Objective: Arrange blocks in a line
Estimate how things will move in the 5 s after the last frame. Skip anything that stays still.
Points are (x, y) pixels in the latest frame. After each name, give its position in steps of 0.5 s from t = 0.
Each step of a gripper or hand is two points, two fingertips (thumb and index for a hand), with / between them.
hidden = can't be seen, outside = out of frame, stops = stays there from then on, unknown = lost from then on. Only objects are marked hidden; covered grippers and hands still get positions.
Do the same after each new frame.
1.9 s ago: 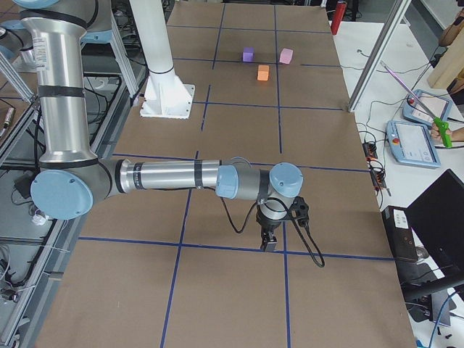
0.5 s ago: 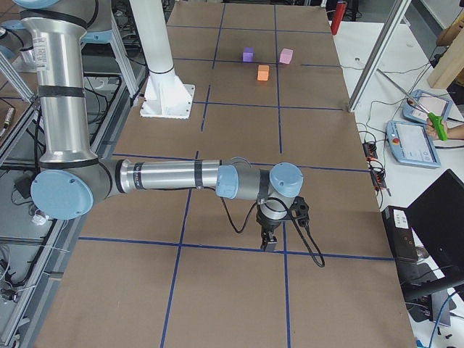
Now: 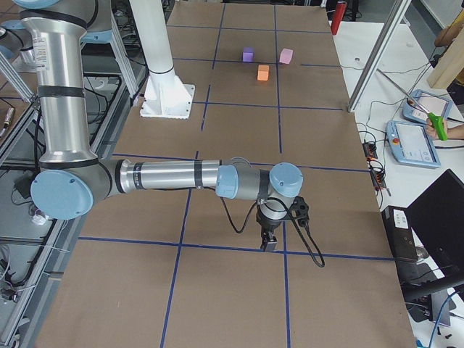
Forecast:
orange block: (263, 72) (263, 72) (263, 72) (263, 72) (263, 72) (263, 72) (263, 72) (263, 72) (263, 72) (264, 71) (272, 54)
robot's left gripper: outside/(273, 6) (276, 16)/(273, 22) (272, 34)/(270, 41) (265, 51)/(266, 58) (262, 62)/(264, 69) (259, 67)/(261, 75) (260, 68)/(262, 76) (262, 69)/(263, 77) (262, 70)/(264, 78) (264, 70)/(265, 75) (271, 55)/(272, 59)

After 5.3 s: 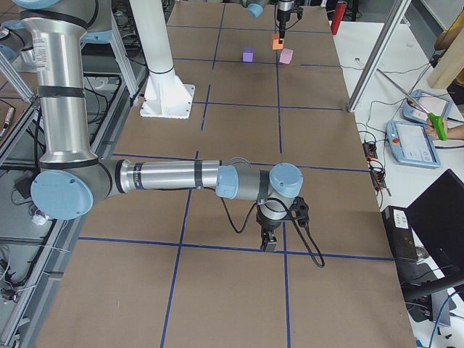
orange block: (278, 42) (274, 39) (272, 43) (270, 49) (268, 53) stops
human hand: (433, 124)/(426, 127) (433, 124)/(426, 127) (433, 124)/(426, 127) (433, 124)/(426, 127) (433, 124)/(426, 127) (433, 124)/(426, 127) (433, 124)/(426, 127) (433, 124)/(426, 127) (435, 122)/(429, 122) (437, 120)/(432, 116) outside
robot's left gripper: (277, 43)/(277, 47) (274, 40)/(273, 44) (273, 46)/(273, 50) (269, 53)/(269, 57) (268, 54)/(267, 58) (268, 51)/(267, 59) (274, 42)/(273, 49) (278, 13)/(277, 20) outside outside outside

